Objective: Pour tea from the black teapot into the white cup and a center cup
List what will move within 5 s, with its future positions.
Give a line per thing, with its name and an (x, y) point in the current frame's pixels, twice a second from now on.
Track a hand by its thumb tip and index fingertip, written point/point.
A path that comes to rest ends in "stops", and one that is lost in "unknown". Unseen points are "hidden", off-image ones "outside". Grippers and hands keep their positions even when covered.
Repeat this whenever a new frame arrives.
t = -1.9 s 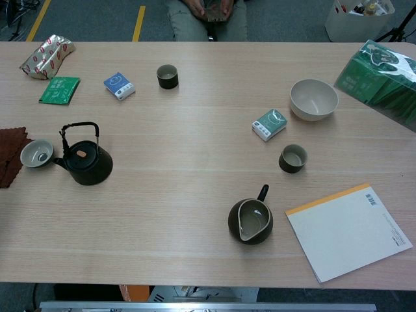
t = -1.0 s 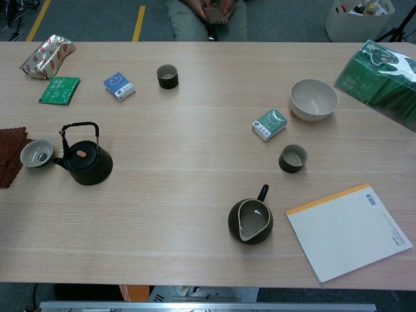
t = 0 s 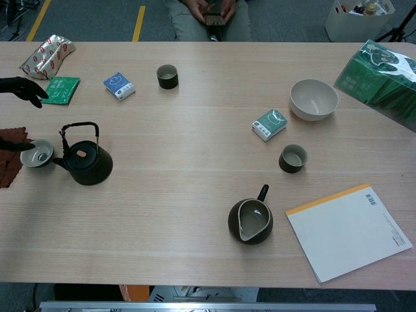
black teapot: (86, 159) (86, 159) (86, 159) (86, 159) (88, 160) (101, 165) (110, 168) stops
left robot hand: (33, 146)/(40, 107) (53, 143)/(45, 115) (57, 157)/(47, 128) (63, 160)/(50, 129) (66, 170)/(55, 135) (93, 172)/(87, 136) (109, 179)/(111, 138) (108, 184)/(122, 137) (111, 184)/(133, 126) (110, 182)/(140, 125) (105, 180)/(134, 126)

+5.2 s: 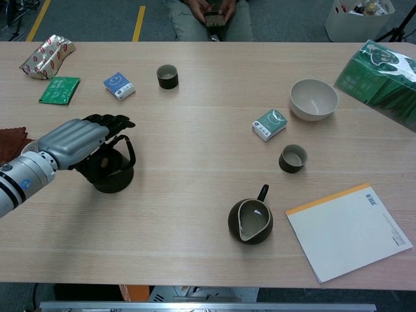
black teapot: (110, 167) (102, 155) (101, 153) (101, 153) (100, 153) (98, 153) (80, 155) (71, 159) (62, 161) stops
left robot hand: (103, 180)/(129, 125) (83, 164)/(104, 109) (74, 152)/(94, 95) (89, 159)/(107, 103) (118, 172)/(124, 124) (116, 185)/(121, 144) (89, 194)/(95, 149) (67, 204)/(80, 158) (47, 211)/(70, 166) (47, 202)/(69, 156) (41, 192)/(63, 150)

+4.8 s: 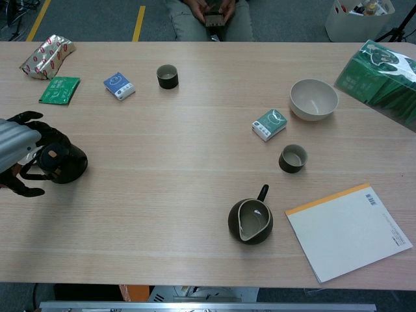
left robot hand: (43, 192)/(68, 146) (37, 191)/(56, 156) (35, 193)/(50, 162) (35, 197)/(48, 166) (37, 202)/(44, 171) (40, 206)/(43, 175) (41, 209)/(45, 178) (40, 213)/(42, 184) (40, 214)/(37, 190) (52, 205)/(37, 188) (67, 177)/(41, 171)

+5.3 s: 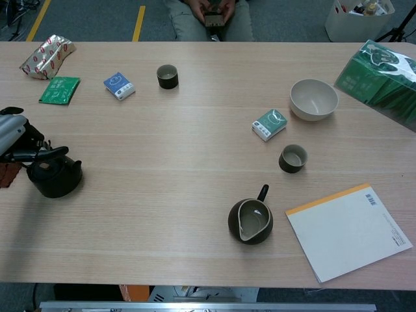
black teapot: (53, 169) (46, 156) (43, 147) (43, 141) (36, 130) (27, 117) (20, 112) (14, 111) (11, 113) (9, 116) (7, 116)
left robot hand: (67, 150)/(38, 153) (60, 133)/(27, 136) (52, 119)/(21, 127) (48, 116)/(18, 122) (42, 111)/(12, 112) (33, 103)/(5, 99) (23, 97)/(1, 93) (16, 94)/(0, 91) outside outside outside
right robot hand: outside outside outside outside outside outside (377, 147)/(354, 115) (341, 161)/(312, 132) (324, 166)/(296, 140) (314, 169)/(285, 143) (309, 170)/(280, 146)

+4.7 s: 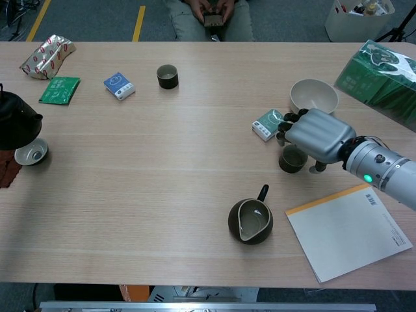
black teapot: (9, 116) (6, 116) (5, 117) (5, 115) (6, 114) (6, 114) (2, 115) (1, 116) (1, 115) (14, 114) (47, 117)
small dark teacup: (293, 159) (293, 159) (290, 158) (266, 149) (222, 147) (198, 147) (189, 151) (187, 153) stops
left robot hand: outside outside outside outside outside outside outside outside outside (23, 104)/(3, 99) (56, 108)/(34, 107)
right robot hand: (311, 170)/(282, 144) (307, 170)/(279, 146) (303, 168)/(279, 147) (277, 159)/(257, 138) (233, 156)/(213, 136) (208, 154)/(189, 136) (198, 157)/(177, 140) (197, 160)/(172, 139) (201, 155)/(165, 126) (253, 127)/(216, 84) (330, 106)/(295, 48)

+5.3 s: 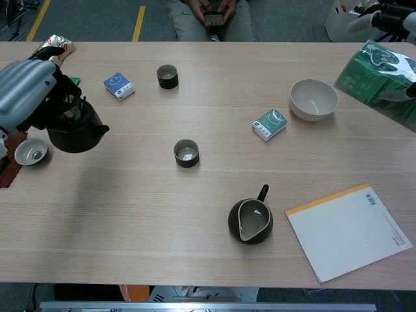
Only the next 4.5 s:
black teapot: (73, 120) (104, 120) (124, 121) (133, 118) (141, 121) (148, 123) (148, 122) (145, 120) stops
left robot hand: (86, 111)/(62, 114) (122, 115)/(99, 119) (148, 120)/(126, 121) (157, 120)/(135, 118) (166, 124)/(145, 121) (174, 129)/(154, 124) stops
right robot hand: (382, 96)/(350, 29) (401, 98)/(370, 29) outside outside outside outside outside outside outside outside

